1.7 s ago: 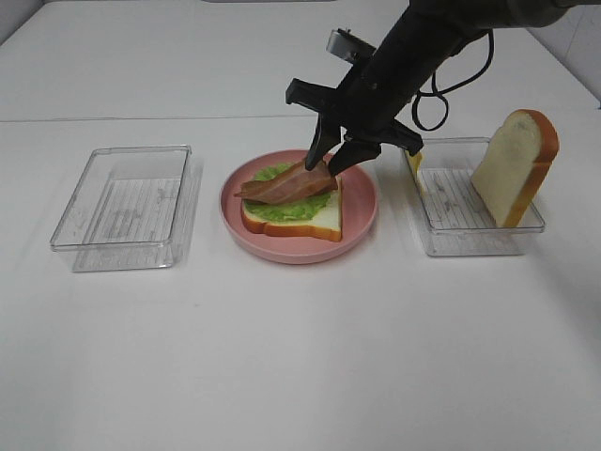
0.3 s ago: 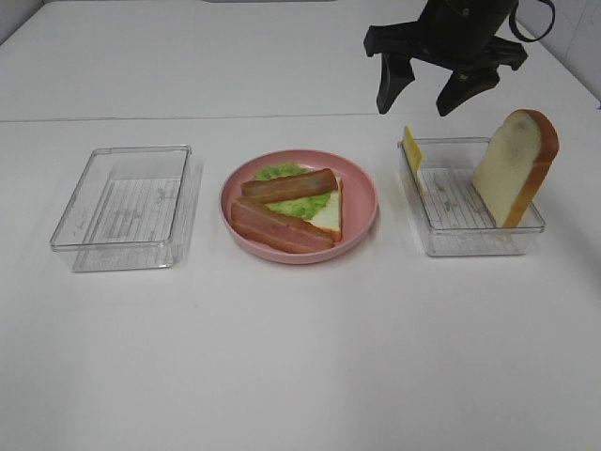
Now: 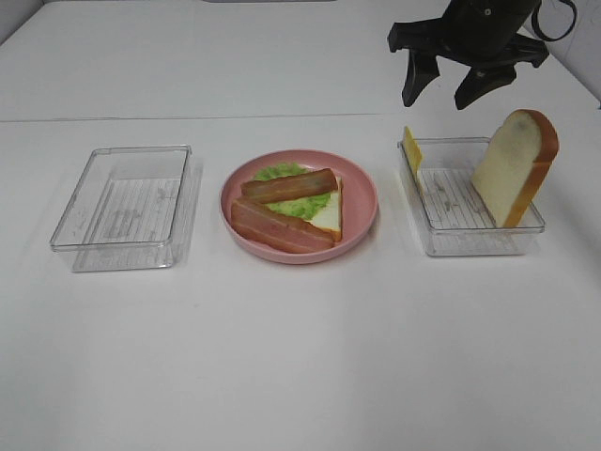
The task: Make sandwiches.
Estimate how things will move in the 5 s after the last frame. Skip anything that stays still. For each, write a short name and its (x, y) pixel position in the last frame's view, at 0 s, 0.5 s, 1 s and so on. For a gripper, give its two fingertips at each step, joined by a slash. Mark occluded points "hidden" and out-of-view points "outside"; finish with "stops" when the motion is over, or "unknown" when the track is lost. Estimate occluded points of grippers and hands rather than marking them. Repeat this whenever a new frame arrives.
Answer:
yellow cheese slice: (413, 160) (413, 160) (413, 160) (413, 160) (414, 160) (418, 157) (413, 124) (336, 125) (274, 169) (287, 176) (295, 181)
black robot gripper: (407, 105)/(459, 108) (407, 120)/(452, 122) (407, 134)/(445, 135) (405, 144)/(439, 146) (404, 151)/(432, 152) (414, 144)/(420, 142) (407, 105)/(412, 102) (333, 107)/(339, 104) (274, 152)/(280, 150) (295, 162)/(306, 160) (297, 147)/(332, 151)

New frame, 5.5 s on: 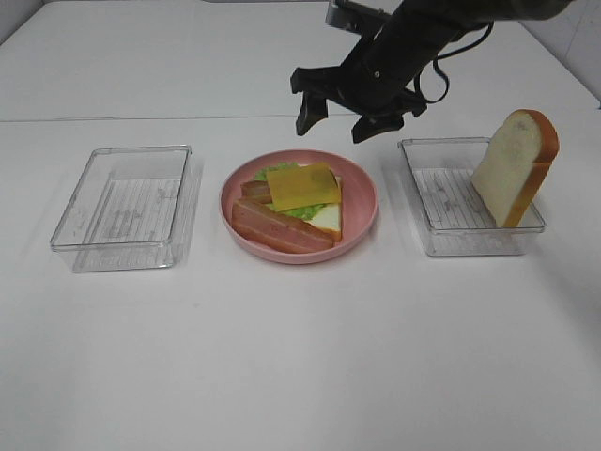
white bread slice: (515, 168) (515, 168) (514, 168) (514, 168) (514, 168) (498, 134) (409, 109) (307, 123) (273, 156) (278, 171) (284, 181)
black robot gripper: (300, 133)/(356, 142) (425, 108)/(489, 113) (503, 101)/(564, 101) (511, 122)/(552, 118) (519, 144)/(541, 134) (507, 107)/(528, 99) (424, 81)/(446, 79) (325, 96)/(347, 100) (292, 132)/(313, 139) (291, 146)/(324, 165) (299, 164)/(343, 188)

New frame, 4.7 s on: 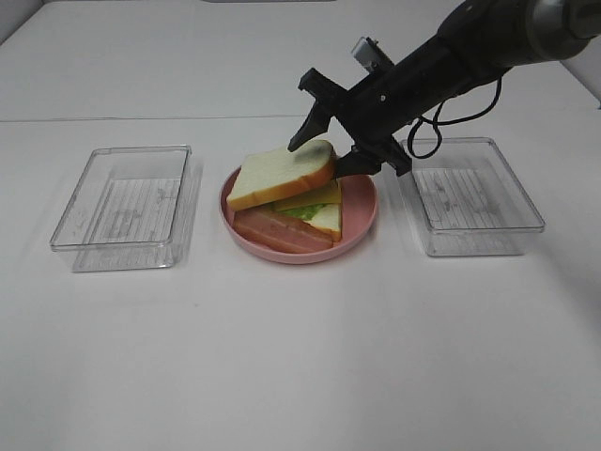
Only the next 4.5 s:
black robot gripper: (290, 149)/(332, 175) (310, 174)/(357, 194) (390, 152)/(448, 151) (509, 97)/(585, 86) outside outside outside outside outside outside

